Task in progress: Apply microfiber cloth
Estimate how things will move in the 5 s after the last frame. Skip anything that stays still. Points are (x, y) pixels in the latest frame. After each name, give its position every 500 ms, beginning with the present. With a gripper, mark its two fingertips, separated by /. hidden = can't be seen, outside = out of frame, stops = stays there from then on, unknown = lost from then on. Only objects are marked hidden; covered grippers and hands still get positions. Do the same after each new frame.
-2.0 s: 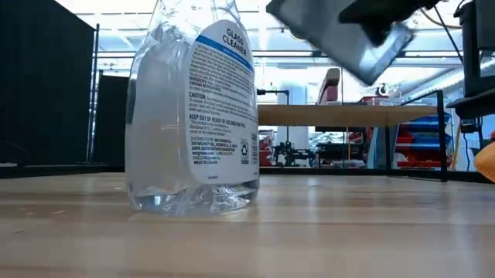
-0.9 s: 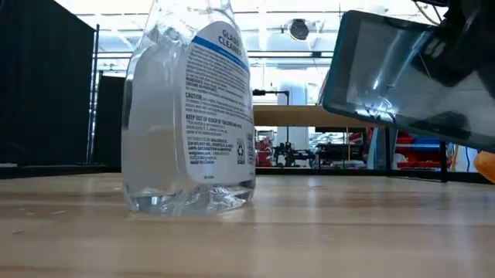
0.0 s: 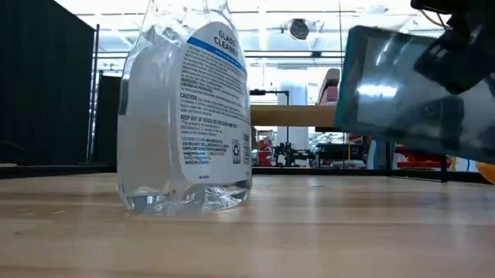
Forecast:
clear glass cleaner spray bottle: (185, 104) (186, 104) (186, 104) (163, 106) (154, 107) stops
teal tablet: (435, 94) (433, 96) (425, 98) (421, 103) (418, 130) (418, 135) (428, 124) (437, 110) (438, 109) (435, 118) (431, 129)
left gripper: outside outside (383, 69)/(364, 63) (325, 144)/(274, 129) (348, 173)/(275, 144) (349, 98)/(285, 101) (407, 21)/(310, 91) (380, 30)/(353, 45) (390, 32)/(379, 35) (399, 43)/(384, 48) (405, 59)/(385, 64)
right gripper: (416, 67)/(428, 63) (418, 66)/(430, 63) (433, 86)/(440, 80) (432, 93)/(440, 87) (422, 120)/(432, 114) (421, 124)/(431, 119) (452, 114)/(460, 108) (449, 80)/(459, 78) (456, 76)/(466, 75) (450, 64)/(467, 69) (441, 48)/(465, 62)

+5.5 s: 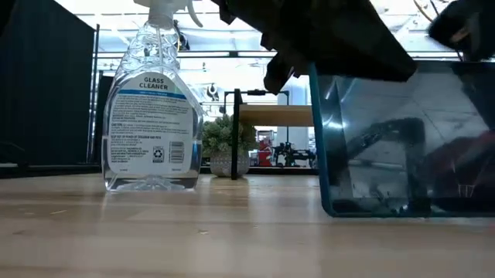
teal tablet: (427, 139) (427, 144) (427, 147) (416, 188) (410, 201) (412, 201) (422, 204) (425, 205) stops
orange microfiber cloth: hidden hidden hidden hidden hidden (429, 106) (440, 155) (437, 150) (434, 161) (440, 178) (450, 175)
left gripper: (411, 74)/(387, 80) (399, 88)/(380, 92) (391, 95)/(377, 100) (397, 98)/(371, 112) (393, 102)/(363, 118) (372, 155)/(360, 157) (377, 181)/(367, 180) (379, 192)/(370, 190) (378, 192)/(369, 190) (368, 195)/(359, 192) (352, 197)/(343, 193)
right gripper: (432, 32)/(464, 54) outside outside outside outside (442, 90)/(453, 89) (466, 153)/(475, 148) (457, 147)/(467, 143) (435, 153)/(446, 148) outside outside

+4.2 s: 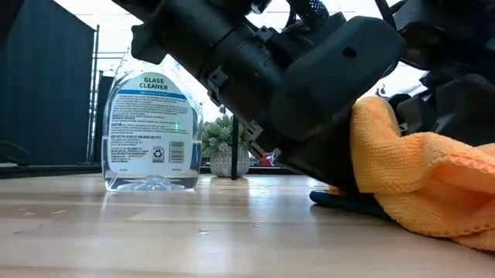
teal tablet: (425, 205) (427, 207) (428, 209) (429, 211) (429, 208) (429, 208) (440, 208) (441, 207) (442, 206) (441, 206) (432, 204)
orange microfiber cloth: (435, 179) (444, 177) (453, 174) (463, 171) (445, 167) (449, 155) (460, 151) hidden (451, 150) (464, 112) (473, 139)
left gripper: (377, 193)/(368, 191) (361, 196)/(353, 192) (345, 198)/(337, 194) (329, 201)/(322, 195) (393, 200)/(383, 193) (409, 194)/(399, 189) (425, 191)/(415, 188) (423, 191)/(413, 188) (426, 191)/(416, 188) (425, 189)/(414, 187) (417, 183)/(405, 179)
right gripper: (429, 170)/(439, 164) outside outside outside (465, 168)/(474, 164) (474, 163)/(483, 157) (487, 158)/(493, 153) outside (483, 170)/(491, 164) outside outside

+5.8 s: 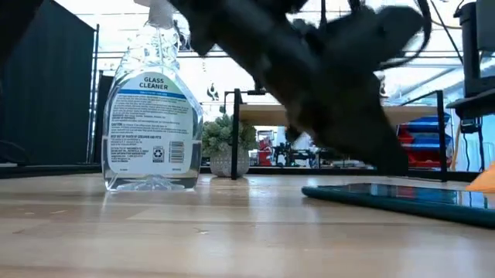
teal tablet: (419, 201) (419, 201) (422, 201) (431, 199) (431, 183) (425, 164) (429, 48) hidden hidden hidden hidden
left gripper: (404, 173)/(391, 168) (381, 189)/(369, 183) (369, 204)/(357, 198) (388, 209)/(374, 202) (387, 204)/(373, 199) (380, 198)/(367, 194) (236, 2)/(230, 0) outside outside outside outside
right gripper: outside outside (455, 158)/(479, 142) (439, 183)/(462, 185) (431, 168)/(452, 179) (427, 164)/(442, 165) (402, 76)/(422, 69) outside outside outside outside

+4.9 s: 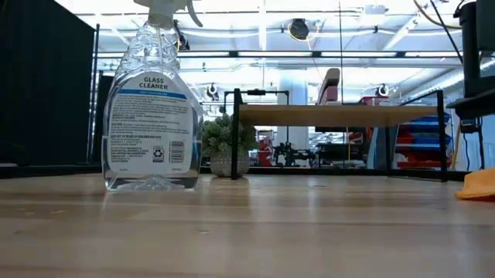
clear glass cleaner spray bottle: (153, 107) (153, 107) (153, 107) (153, 107) (153, 106) (168, 107) (228, 114) (240, 116) stops
teal tablet: hidden hidden hidden hidden (120, 29) (124, 84) (131, 86) (143, 77) (156, 65) (169, 53) (169, 51)
left gripper: outside outside outside outside (123, 44)/(108, 39) (119, 89)/(104, 84) (137, 89)/(120, 85) (152, 82)/(136, 78) (168, 73)/(151, 70) (183, 64)/(166, 62) (184, 63)/(166, 61)
right gripper: outside outside outside outside (293, 86)/(291, 72) (235, 102)/(239, 94) (283, 94)/(280, 85) outside outside outside outside

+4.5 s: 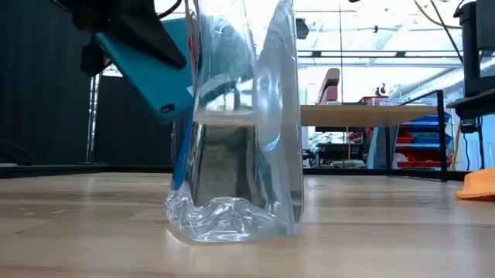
clear glass cleaner spray bottle: (240, 116) (240, 116) (239, 116) (238, 115) (237, 115) (236, 113) (253, 112) (304, 118) (316, 122) (284, 118) (214, 108)
teal tablet: (169, 53) (169, 51) (170, 43) (174, 24) (177, 9) (178, 6) (173, 4) (152, 13) (141, 18) (138, 19) (137, 21)
left gripper: (183, 64)/(166, 62) (184, 63)/(166, 61) (185, 52)/(168, 51) (189, 27)/(172, 29) (192, 6)/(174, 10) (190, 2)/(172, 5) (182, 2)/(164, 4) (154, 19)/(138, 20) (139, 32)/(123, 31) (135, 33)/(119, 32) (135, 35)/(118, 33)
right gripper: outside outside (333, 6)/(340, 2) outside outside outside outside outside (455, 54)/(464, 63) (391, 52)/(400, 61) (269, 71)/(277, 79)

